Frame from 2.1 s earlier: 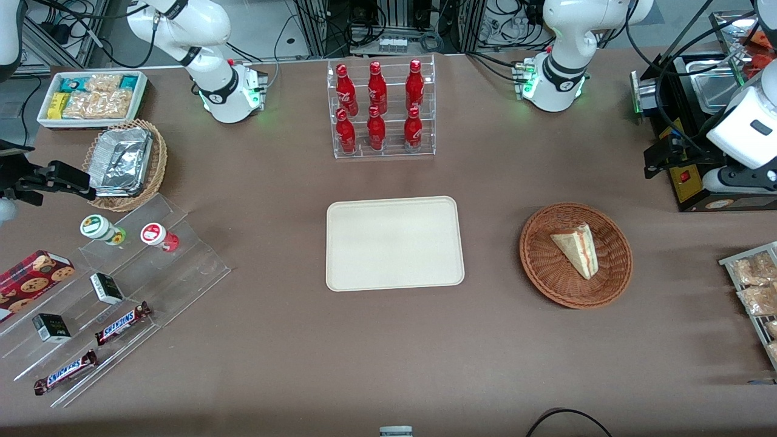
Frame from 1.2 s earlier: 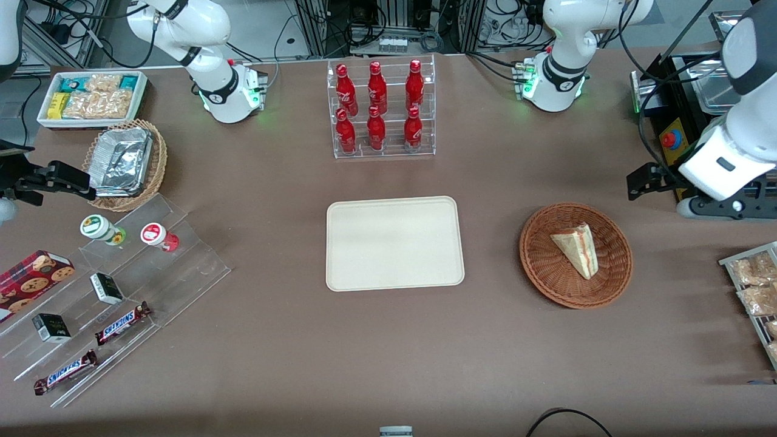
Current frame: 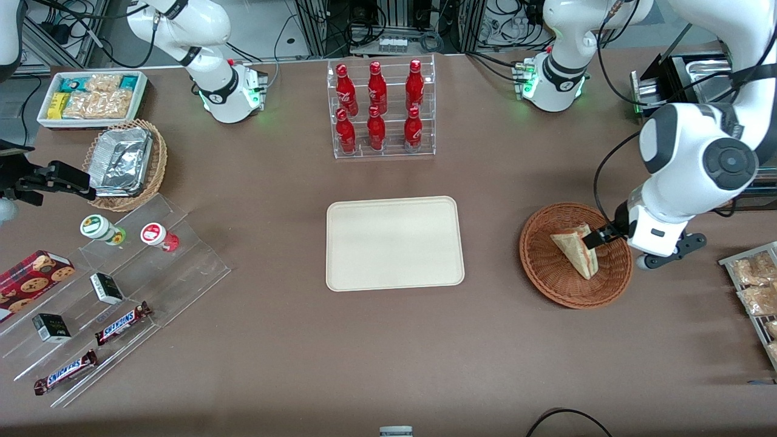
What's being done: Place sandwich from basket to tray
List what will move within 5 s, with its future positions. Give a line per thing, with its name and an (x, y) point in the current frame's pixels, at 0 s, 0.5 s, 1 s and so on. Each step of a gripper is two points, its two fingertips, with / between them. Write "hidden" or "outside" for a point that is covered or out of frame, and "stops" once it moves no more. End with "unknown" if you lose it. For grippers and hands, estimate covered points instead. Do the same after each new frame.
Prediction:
triangular sandwich: (578, 250) (578, 250) (578, 250) (578, 250) (578, 250) (578, 250) (579, 249) (575, 248) (548, 245) (497, 243) (448, 244)
gripper: (589, 245)/(623, 230) (576, 242)/(605, 223) (574, 241)/(603, 223) (574, 246)/(601, 229) (572, 248)/(598, 231) (571, 247)/(594, 231) (575, 242)/(582, 238) (575, 239)/(580, 236) (549, 232)/(554, 230) (494, 225)/(500, 224) (450, 225)/(455, 225)

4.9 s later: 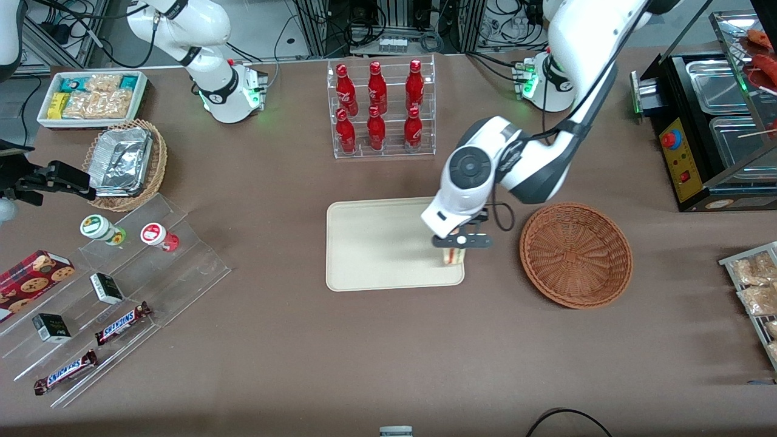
triangular sandwich: (452, 244) (425, 244) (409, 244) (400, 243) stops
gripper: (455, 224)/(460, 224) (425, 228)/(430, 228) (406, 231)/(411, 231) (397, 229)/(402, 229) (395, 231)/(406, 231) (384, 233)/(415, 230) (379, 231)/(414, 228) (391, 223)/(429, 217) (454, 237)/(495, 230) (515, 219)/(559, 216) (556, 187)/(602, 189)

